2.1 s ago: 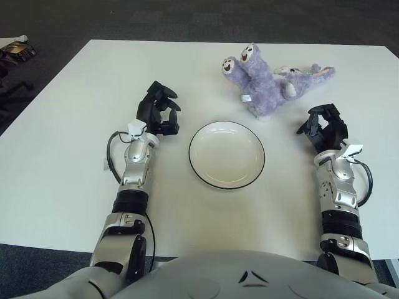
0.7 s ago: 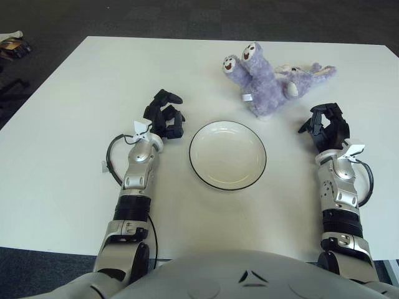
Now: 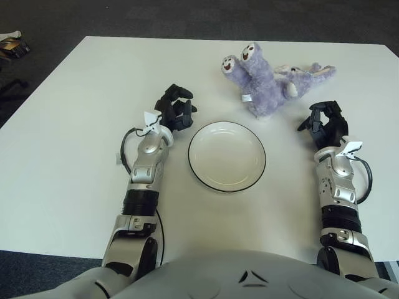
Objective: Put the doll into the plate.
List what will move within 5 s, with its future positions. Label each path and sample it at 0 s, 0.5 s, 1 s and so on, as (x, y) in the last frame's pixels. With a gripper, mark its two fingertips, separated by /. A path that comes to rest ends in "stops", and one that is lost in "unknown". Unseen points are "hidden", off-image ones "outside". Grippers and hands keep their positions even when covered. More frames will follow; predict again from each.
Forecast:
left gripper: (189, 100)/(193, 97) (196, 80)/(199, 78) (203, 73)/(206, 70) (214, 69)/(214, 62) (223, 70)/(217, 59) (231, 67)/(218, 58) (238, 69)/(219, 63) (239, 71)/(217, 64) (244, 70)/(220, 61) (247, 71)/(224, 60) (256, 72)/(235, 56)
right gripper: (315, 110)/(310, 108) (318, 102)/(315, 100) (332, 83)/(334, 80) (341, 76)/(347, 73) (343, 70)/(353, 62) (343, 69)/(354, 60) (346, 68)/(357, 60) (347, 69)/(358, 60) (345, 71)/(356, 62) (343, 75)/(354, 65) (341, 76)/(353, 66)

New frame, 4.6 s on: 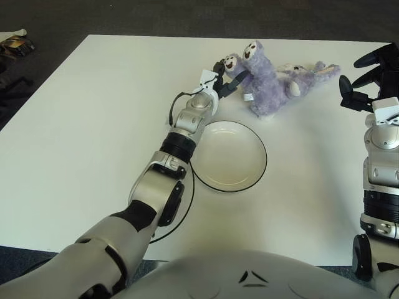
purple plush rabbit doll: (273, 83) (282, 86) (290, 89) (297, 92) (302, 95) stops
left gripper: (248, 71)/(224, 60) (257, 72)/(238, 55) (267, 72)/(252, 51) (270, 74)/(256, 49) (264, 76)/(246, 50) (262, 83)/(247, 52) (265, 93)/(259, 59) (274, 84)/(274, 48) (280, 86)/(285, 46) (284, 96)/(294, 52) (288, 105)/(302, 57)
right gripper: (342, 75)/(353, 65) (341, 76)/(353, 66) (339, 77)/(352, 67) (339, 80)/(351, 68) (342, 88)/(350, 70) (341, 89)/(350, 72) (341, 90)/(348, 74) (341, 92)/(348, 75) (340, 92)/(347, 76) stops

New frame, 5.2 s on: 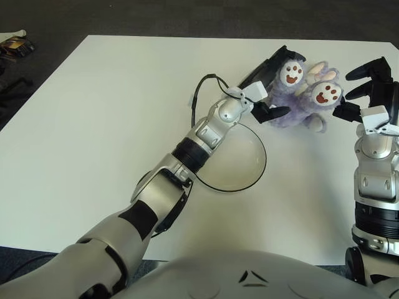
purple plush rabbit doll: (302, 95) (302, 95) (296, 92) (296, 93) (299, 95) (301, 97) (304, 100) (307, 101) stops
left gripper: (290, 109)/(305, 59) (278, 112)/(283, 66) (266, 111)/(265, 78) (263, 104)/(262, 88) (265, 102)/(265, 87) (266, 101)/(268, 84) (268, 100)/(272, 82) (277, 104)/(288, 73) (283, 109)/(298, 71) (284, 114)/(299, 76) (285, 119)/(296, 75)
right gripper: (337, 92)/(345, 78) (339, 92)/(349, 78) (338, 89)/(352, 79) (337, 90)/(352, 82) (336, 91)/(352, 82) (336, 91)/(351, 83) (336, 91)/(350, 83) (336, 92)/(350, 85) (337, 94)/(350, 87) (334, 94)/(350, 86) (327, 95)/(343, 85)

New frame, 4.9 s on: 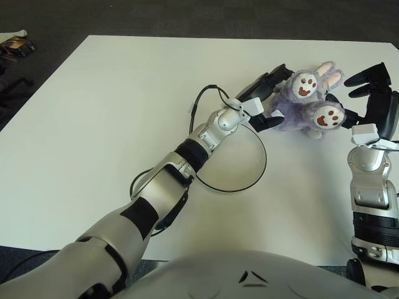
purple plush rabbit doll: (306, 102) (307, 104) (308, 106) (310, 106) (307, 105) (303, 103) (299, 102) (297, 102) (295, 102) (291, 101) (283, 98)
left gripper: (284, 118)/(295, 75) (286, 120)/(299, 76) (286, 119)/(302, 76) (287, 117)/(302, 75) (287, 115)/(301, 73) (286, 114)/(300, 73) (285, 112)/(300, 72) (283, 109)/(294, 73) (280, 105)/(285, 76) (275, 102)/(278, 77) (267, 90)/(267, 67)
right gripper: (327, 95)/(344, 83) (325, 98)/(338, 90) (321, 103)/(332, 96) (316, 112)/(324, 106) (308, 119)/(314, 109) (297, 121)/(304, 106) (290, 121)/(297, 103) (288, 121)/(295, 102) (289, 122)/(294, 105) (292, 123)/(295, 108) (296, 121)/(299, 108)

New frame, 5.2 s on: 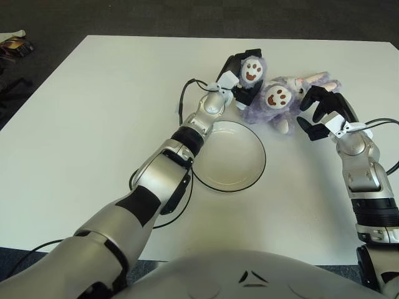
purple plush rabbit doll: (277, 95) (267, 88) (266, 85) (263, 81) (260, 80) (260, 80) (259, 80) (259, 80) (258, 80) (258, 81) (257, 84)
left gripper: (262, 81)/(261, 57) (266, 58)/(267, 34) (265, 54)/(266, 31) (263, 45)/(266, 24) (258, 42)/(262, 21) (257, 43)/(262, 22) (256, 43)/(261, 22) (256, 42)/(260, 22) (255, 41)/(259, 21) (253, 40)/(258, 19) (252, 38)/(258, 16)
right gripper: (297, 117)/(301, 109) (297, 114)/(303, 105) (292, 113)/(301, 102) (286, 110)/(295, 94) (287, 107)/(293, 79) (291, 109)/(296, 67) (288, 111)/(290, 63) (284, 107)/(283, 57) (283, 106)/(283, 57) (282, 105)/(283, 59) (280, 106)/(283, 64)

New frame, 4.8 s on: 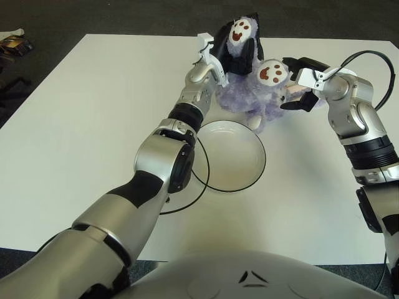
left gripper: (251, 39)/(257, 17) (252, 38)/(259, 16) (253, 37)/(261, 14) (254, 38)/(263, 14) (254, 38)/(264, 15) (255, 38)/(264, 15) (255, 38)/(265, 15) (254, 37)/(263, 14) stops
right gripper: (280, 107)/(282, 60) (279, 104)/(283, 70) (278, 102)/(284, 80) (278, 100)/(286, 87) (279, 99)/(286, 88) (279, 95)/(286, 86) (280, 94)/(289, 80) (284, 100)/(295, 68) (285, 104)/(298, 61) (281, 108)/(293, 64) (276, 112)/(286, 69)

